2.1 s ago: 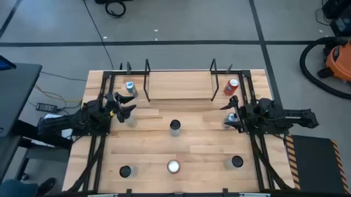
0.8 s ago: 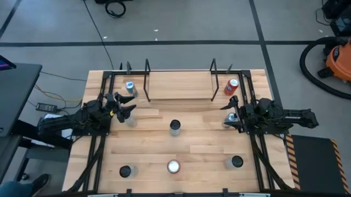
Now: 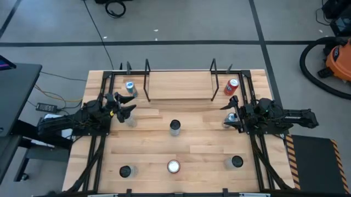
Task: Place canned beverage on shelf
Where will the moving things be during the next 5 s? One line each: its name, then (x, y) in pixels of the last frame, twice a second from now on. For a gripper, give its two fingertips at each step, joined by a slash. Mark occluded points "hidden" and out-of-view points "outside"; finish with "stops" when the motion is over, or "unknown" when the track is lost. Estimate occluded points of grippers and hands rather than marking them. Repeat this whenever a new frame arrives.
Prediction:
robot's right gripper: (223, 123)/(220, 109) (223, 123)/(220, 109) (223, 123)/(220, 109) (223, 123)/(220, 109) (223, 123)/(220, 109) (223, 122)/(220, 109) (223, 120)/(220, 107) (226, 115)/(222, 104) (226, 110)/(223, 99) (226, 113)/(223, 101) (221, 110)/(219, 99)

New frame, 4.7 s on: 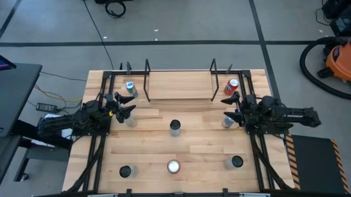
robot's left gripper: (135, 98)/(136, 106) (135, 98)/(137, 106) (135, 98)/(137, 106) (134, 97)/(136, 105) (132, 98)/(131, 107) (137, 95)/(138, 105) (144, 96)/(146, 105) stops
robot's right gripper: (223, 112)/(220, 101) (220, 110)/(217, 99) (215, 113)/(213, 100) (196, 114)/(192, 100) (184, 121)/(178, 109) (180, 125)/(173, 113) (181, 129)/(173, 118) (179, 130)/(171, 119) (179, 132)/(170, 121) (178, 130)/(170, 119) (179, 129)/(172, 119)

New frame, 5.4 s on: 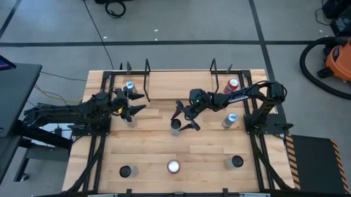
white can with black top: (175, 127) (175, 127) (175, 127) (171, 119) (169, 107) (175, 86) (188, 80) (201, 73) stops
robot's right gripper: (178, 130)/(171, 120) (178, 131)/(171, 120) (176, 130)/(171, 121) (170, 120)/(168, 111) (165, 106)/(167, 96) (170, 84)/(176, 76) (187, 63)/(196, 58) (199, 63)/(208, 61) (202, 65)/(211, 63) (200, 66)/(209, 63) (199, 67)/(209, 64)

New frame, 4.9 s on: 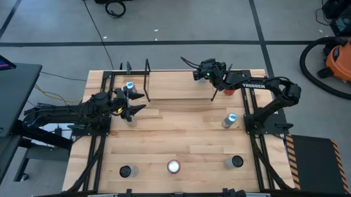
robot's right gripper: (199, 67)/(209, 64) (198, 68)/(209, 65) (198, 66)/(209, 63) (199, 69)/(209, 62) (210, 87)/(218, 79) (220, 103)/(227, 95) (227, 102)/(236, 95) (231, 90)/(243, 85) (229, 87)/(240, 83) (229, 84)/(241, 82) (229, 83)/(240, 81)

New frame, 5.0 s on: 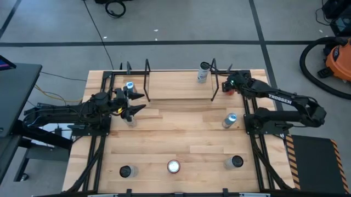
red soda can: (231, 87) (231, 84) (231, 81) (229, 74) (219, 68) (204, 73) (195, 83) (190, 88) stops
robot's right gripper: (229, 83)/(240, 81) (228, 84)/(238, 82) (227, 82)/(236, 80) (230, 70)/(240, 66) (218, 64)/(227, 59) (200, 73)/(206, 65) (191, 85)/(194, 75) (188, 91)/(189, 81) (186, 89)/(188, 79) stops

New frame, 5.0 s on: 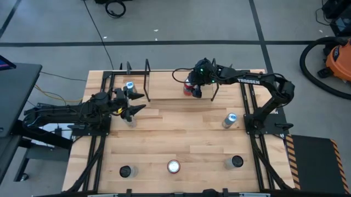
red soda can: (189, 87) (189, 86) (189, 86) (189, 86) (189, 85) (189, 83) (189, 81) stops
robot's right gripper: (186, 90)/(188, 78) (185, 86)/(187, 74) (187, 86)/(189, 74) (190, 96)/(191, 89) (188, 96)/(189, 92) (189, 89)/(190, 86) (190, 85)/(191, 82) (186, 89)/(188, 86) (185, 79)/(186, 76) (191, 76)/(192, 75) (190, 80)/(190, 80)

